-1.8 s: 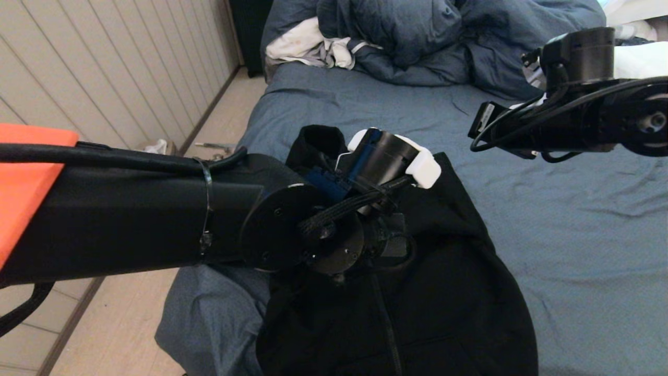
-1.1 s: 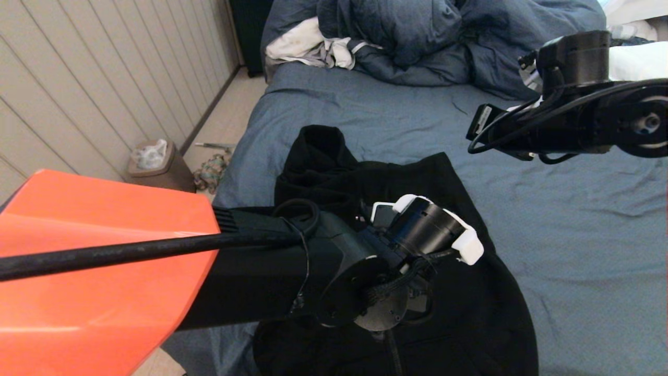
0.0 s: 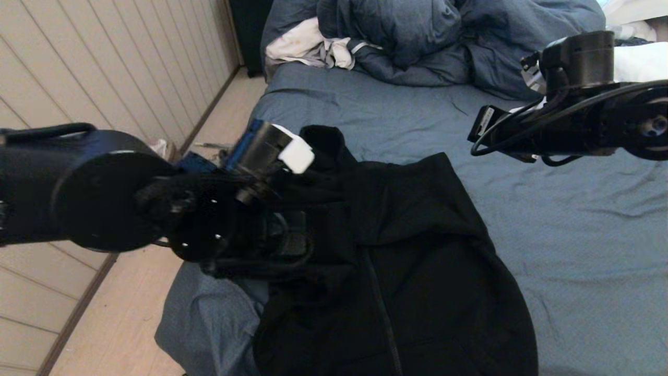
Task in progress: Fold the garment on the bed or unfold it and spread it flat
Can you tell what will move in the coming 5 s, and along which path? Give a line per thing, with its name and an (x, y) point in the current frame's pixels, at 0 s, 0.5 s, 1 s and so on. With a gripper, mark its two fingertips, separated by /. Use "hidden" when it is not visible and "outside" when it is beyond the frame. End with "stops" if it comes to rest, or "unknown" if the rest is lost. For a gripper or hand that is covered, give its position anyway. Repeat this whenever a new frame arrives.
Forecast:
black zip hoodie: (376, 280) (376, 280) (376, 280) (376, 280) (376, 280) (376, 280) (375, 279) (375, 274) (370, 267) (348, 261) (329, 257)
robot's left gripper: (267, 239)/(305, 238) (212, 237)/(213, 237) (190, 231)/(191, 230) (178, 236)/(202, 222) (181, 246)/(215, 227) (192, 248)/(218, 234) (204, 240)/(205, 240) (209, 180)/(211, 179) (252, 100)/(254, 99) (168, 72)/(170, 71) (35, 86)/(38, 84)
robot's right gripper: (470, 139)/(471, 140) (491, 151)/(493, 151) (535, 155)/(537, 156) (529, 148)/(531, 149) (520, 146)/(522, 147) (520, 144)/(522, 144) (524, 142)/(526, 142) (543, 125)/(545, 126) (562, 122)/(564, 123) (558, 139)/(560, 140) (550, 146)/(552, 147)

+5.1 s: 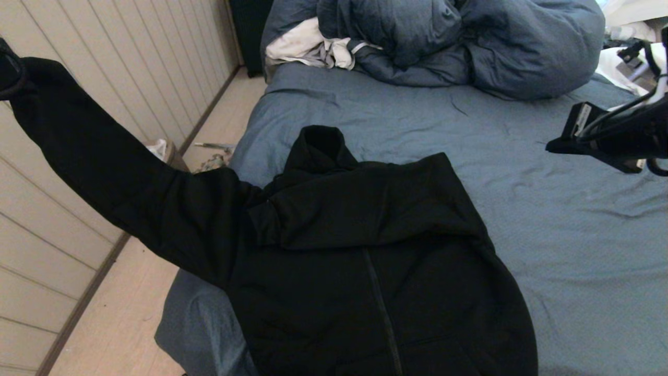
black zip hoodie: (329, 258) (338, 262) (358, 276) (365, 277) (370, 278) stops
robot's left gripper: (34, 95)/(36, 94) (89, 112)/(91, 111) (233, 151)/(235, 151) (317, 166)/(319, 166) (374, 171)/(376, 171) (420, 199)/(423, 200) (411, 213)/(434, 217) (393, 188)/(446, 194) (278, 190)/(334, 191) (193, 212)/(247, 196) (194, 236)/(234, 221)
robot's right gripper: (548, 151)/(550, 151) (552, 154)/(554, 155) (556, 161)/(557, 162) (569, 158)/(570, 159) (572, 156)/(574, 157) (576, 159)/(578, 160) (576, 161)/(578, 162) (574, 163)/(575, 165) (548, 166)/(567, 179) (511, 146)/(539, 169) (470, 161)/(500, 180)

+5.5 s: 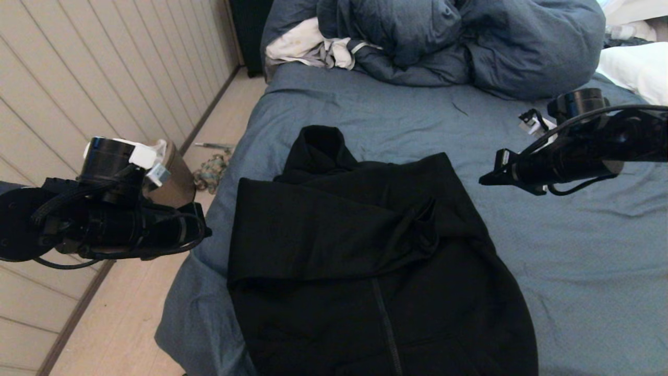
robot's left gripper: (207, 235)/(209, 234) (217, 251)/(218, 251) (233, 276)/(234, 275) (231, 254)/(232, 254) (229, 197)/(229, 197) (232, 190)/(248, 184) (224, 191)/(252, 179) (209, 186)/(241, 170) (229, 174)/(261, 159) (266, 151)/(298, 142) (296, 157)/(332, 161)
robot's right gripper: (480, 182)/(486, 185) (491, 210)/(493, 210) (515, 264)/(516, 265) (512, 240)/(513, 241) (489, 190)/(490, 191) (470, 183)/(486, 186) (456, 179)/(484, 186) (450, 174)/(482, 183) (436, 162)/(468, 172) (404, 158)/(438, 165) (396, 165)/(430, 171)

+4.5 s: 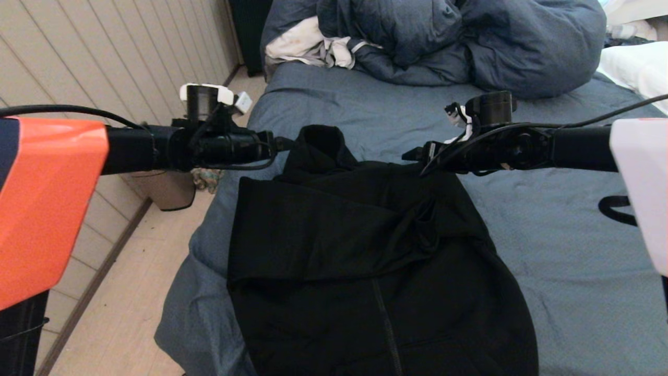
robot's left gripper: (269, 152)/(303, 145) (297, 157)/(333, 162) (289, 158)/(323, 165) (305, 152)/(308, 152) (310, 130)/(312, 130) (309, 95)/(311, 95) (314, 111)/(316, 112) (309, 100)/(311, 101) (326, 161)/(328, 161) (365, 234)/(368, 235) (386, 286)/(388, 288)
robot's right gripper: (403, 158)/(437, 165) (396, 165)/(430, 171) (399, 164)/(434, 169) (400, 164)/(435, 170) (402, 165)/(438, 171) (408, 164)/(444, 170) (410, 143)/(446, 156) (408, 119)/(441, 143) (398, 112)/(426, 144) (385, 105)/(406, 143) (383, 97)/(404, 136)

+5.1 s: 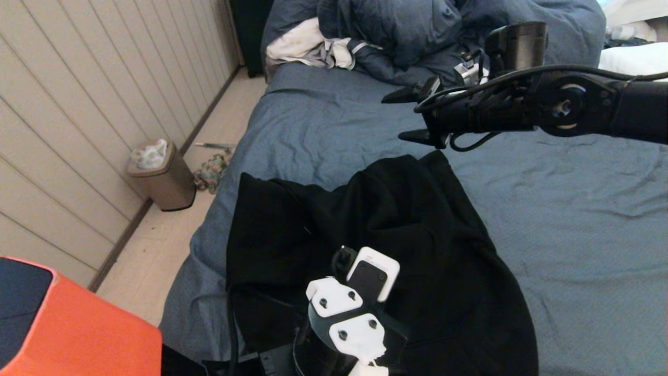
robot's left gripper: (385, 289)/(387, 291) (374, 297)/(377, 299) (352, 280)/(354, 281) (326, 259)/(328, 260) (314, 273)/(316, 274) (317, 278)/(319, 279) (308, 286)/(342, 303) (276, 258)/(328, 279) (206, 207)/(259, 204) (209, 224)/(253, 208) (206, 237)/(248, 223)
robot's right gripper: (384, 100)/(402, 134) (387, 158)/(388, 159) (404, 205)/(405, 206) (393, 227)/(394, 228) (378, 240)/(379, 240) (377, 239)/(378, 240) (376, 232)/(377, 233) (378, 218)/(379, 219) (449, 168)/(450, 169) (483, 166)/(485, 167) (475, 182)/(476, 182)

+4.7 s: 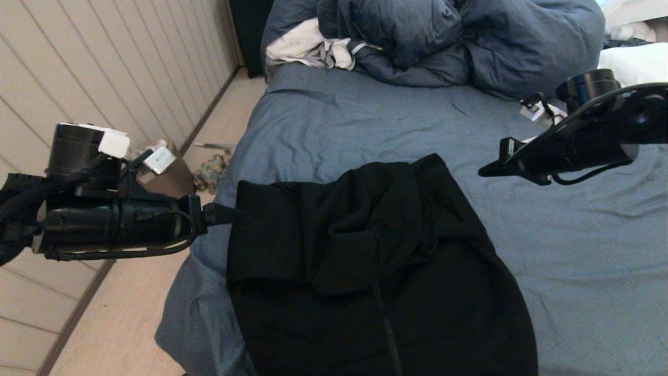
robot's left gripper: (205, 232)/(248, 218) (206, 240)/(247, 224) (207, 235)/(246, 219) (214, 233)/(251, 218) (232, 221)/(266, 206) (251, 219)/(284, 207) (262, 220)/(276, 215) (267, 216)/(268, 216) (266, 216)/(268, 215) (270, 213)/(271, 213) (272, 201)/(273, 200)
robot's right gripper: (481, 175)/(482, 176) (470, 183)/(478, 187) (457, 191)/(482, 199) (453, 195)/(484, 205) (451, 193)/(485, 204) (450, 192)/(484, 203) (450, 192)/(485, 203) (447, 198)/(482, 209) (431, 211)/(464, 220) (435, 216)/(449, 220) (439, 205)/(442, 206)

